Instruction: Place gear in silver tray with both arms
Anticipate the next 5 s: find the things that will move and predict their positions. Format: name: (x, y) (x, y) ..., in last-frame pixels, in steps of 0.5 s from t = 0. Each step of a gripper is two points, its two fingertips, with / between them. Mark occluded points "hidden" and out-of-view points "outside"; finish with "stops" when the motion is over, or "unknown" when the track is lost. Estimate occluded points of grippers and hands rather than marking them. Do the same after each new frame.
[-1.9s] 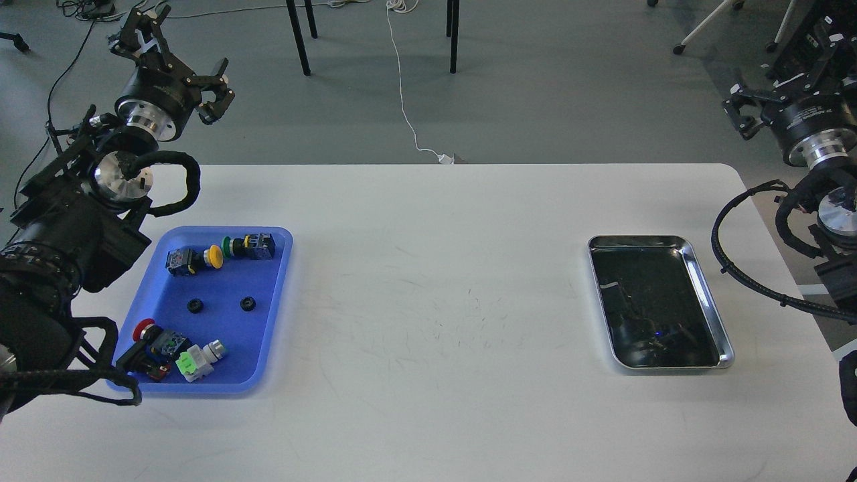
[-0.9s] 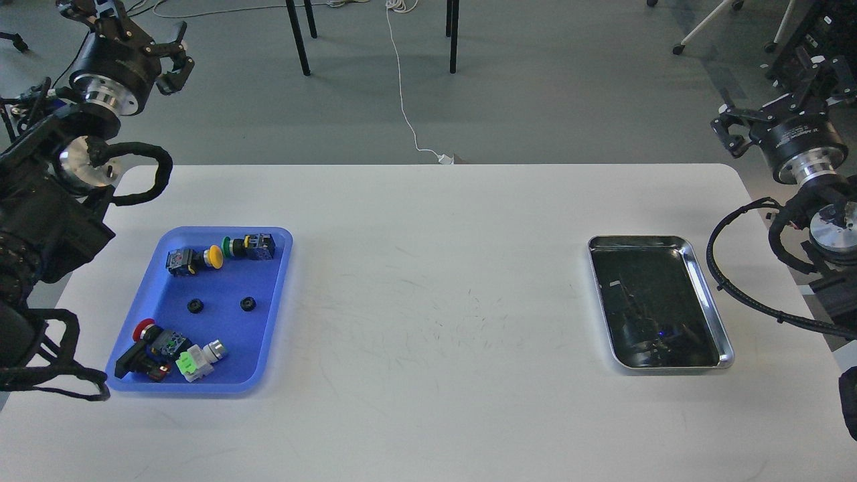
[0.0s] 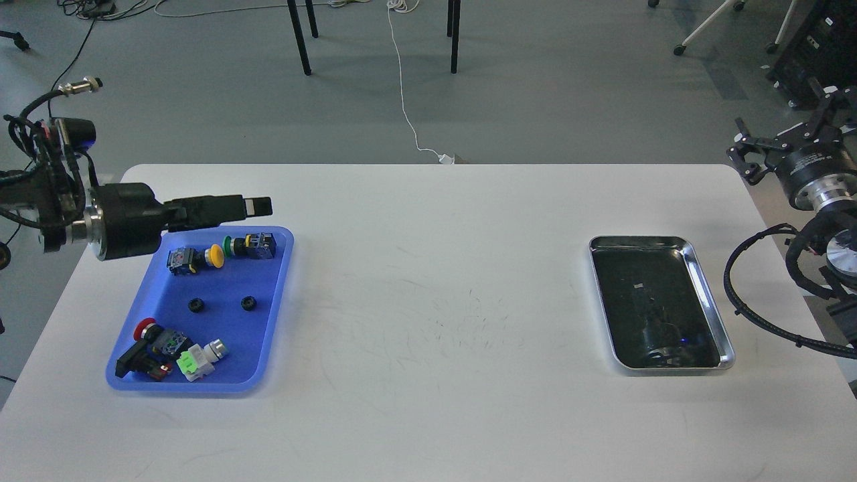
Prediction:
small black gear: (195, 305) hidden hidden hidden hidden hidden hidden hidden hidden (502, 340) (502, 340)
robot's left gripper: (266, 205)/(235, 212) (223, 278)/(195, 268) (219, 299)/(191, 291) (212, 306)/(190, 299) (208, 313)/(202, 311) (242, 217)/(236, 214) (453, 262)/(449, 256) (507, 339)/(501, 334) (511, 348)/(493, 328) (519, 229)/(483, 228) (304, 36)/(335, 92)
robot's right gripper: (811, 82)/(743, 118) (821, 90)/(753, 126) (814, 92)/(747, 128) (813, 93)/(746, 129) (812, 95)/(745, 130) (837, 94)/(767, 130) outside/(817, 162) outside/(798, 188) (838, 143)/(775, 190) (771, 84)/(725, 143) (587, 84)/(606, 128)

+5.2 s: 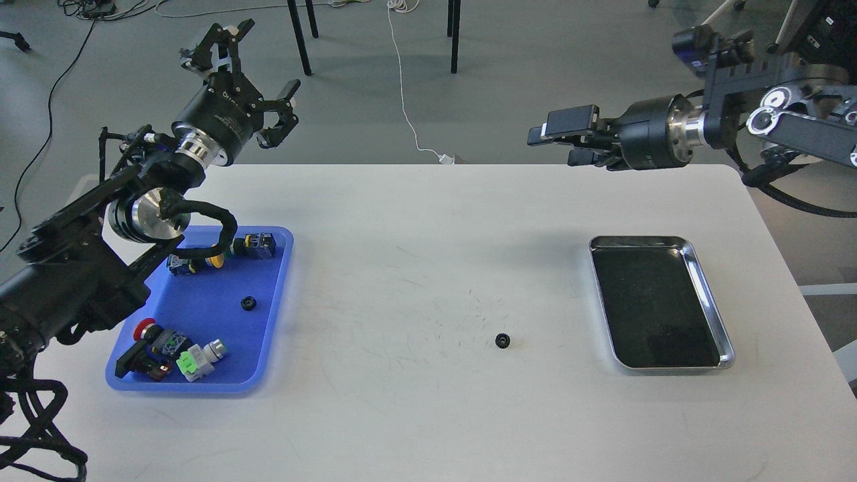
small black gear: (502, 340) (502, 340) (502, 340) hidden (502, 340) hidden hidden hidden (667, 316) stops
robot's left gripper: (249, 28)/(294, 81) (180, 4)/(240, 55) (170, 10)/(230, 60) (169, 14)/(229, 64) (168, 15)/(227, 65) (153, 9)/(214, 61) (161, 13)/(220, 64) (158, 25)/(214, 77) (260, 28)/(279, 89) (296, 189)/(261, 192) (263, 288)/(241, 272)
robot's right gripper: (536, 133)/(571, 155) (472, 274)/(505, 256) (470, 344)/(496, 324) (485, 350)/(501, 334) (498, 345)/(502, 341) (566, 280)/(571, 275) (657, 307)/(662, 301) (654, 313)/(681, 289) (615, 141)/(656, 152) (666, 96)/(662, 145) (695, 109)/(673, 161)

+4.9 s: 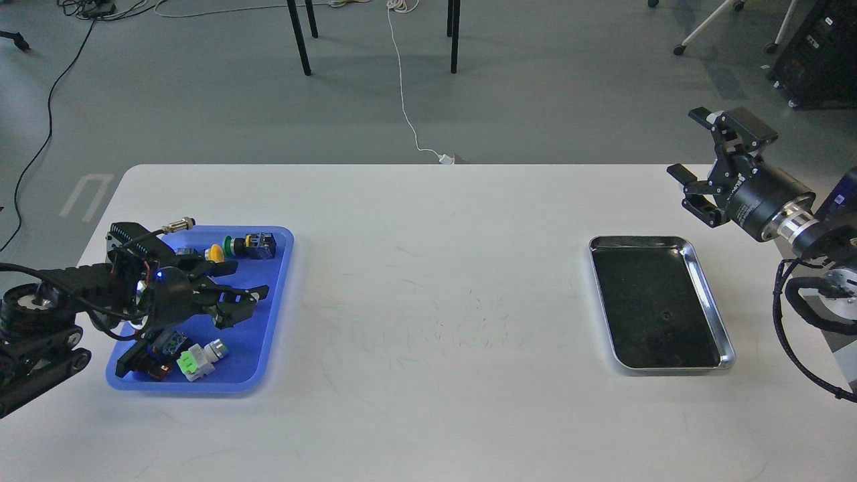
small black gear: hidden (248, 304) (248, 304) (248, 304) (249, 303) (250, 303) (268, 296) (365, 268) (485, 275) hidden hidden
robot's left gripper: (266, 286)/(242, 269) (246, 289)/(223, 273) (249, 305)/(228, 286) (253, 302)/(232, 283) (260, 304)/(245, 290) (256, 306)/(244, 296) (252, 299)/(246, 294) (303, 212)/(298, 208) (480, 264)/(475, 259) (497, 301)/(491, 295) (497, 310)/(482, 293)
robot's right gripper: (694, 112)/(673, 164) (695, 101)/(671, 154) (701, 104)/(678, 157) (700, 107)/(677, 159) (700, 106)/(677, 159) (701, 106)/(678, 159) (705, 98)/(681, 152) (743, 79)/(714, 134) (781, 142)/(757, 194) (806, 156)/(784, 209) (801, 160)/(780, 212)

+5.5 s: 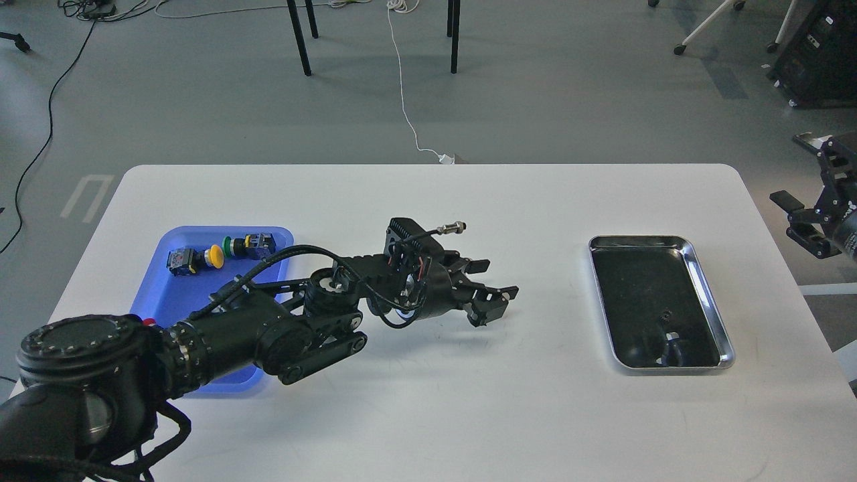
small black gear: hidden (487, 309) (487, 309) hidden hidden hidden (487, 309) (487, 309) (496, 273) hidden hidden
robot's left gripper: (519, 286)/(487, 260) (412, 52)/(409, 105) outside/(293, 10) (190, 0)/(241, 58) (177, 0)/(231, 57) outside/(229, 56) (172, 10)/(226, 65) (170, 10)/(224, 65) (160, 7)/(214, 63) (159, 6)/(214, 62) (167, 11)/(221, 67)
robot's right gripper: (797, 133)/(775, 187) (698, 75)/(691, 131) (489, 169)/(529, 183) (473, 306)/(507, 279) (464, 315)/(491, 291) (466, 313)/(488, 294) (482, 320)/(495, 306) (485, 316)/(489, 311) (492, 276)/(496, 273) (620, 257)/(625, 254) (646, 282)/(653, 278)

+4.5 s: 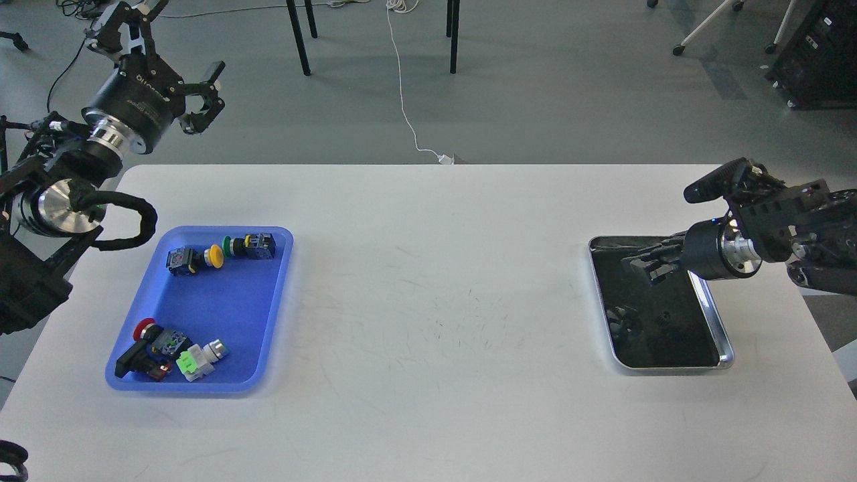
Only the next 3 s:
robot's left gripper: (159, 6)/(214, 62) (167, 11)/(221, 67) (167, 14)/(220, 70) (166, 15)/(220, 70) (183, 29)/(233, 82) (215, 54)/(264, 99) (224, 51)/(282, 87)
robot's right gripper: (623, 259)/(627, 256) (646, 282)/(653, 278) (638, 289)/(658, 278) (592, 215)/(634, 204) outside/(602, 14) outside/(666, 7) (718, 28)/(652, 62)

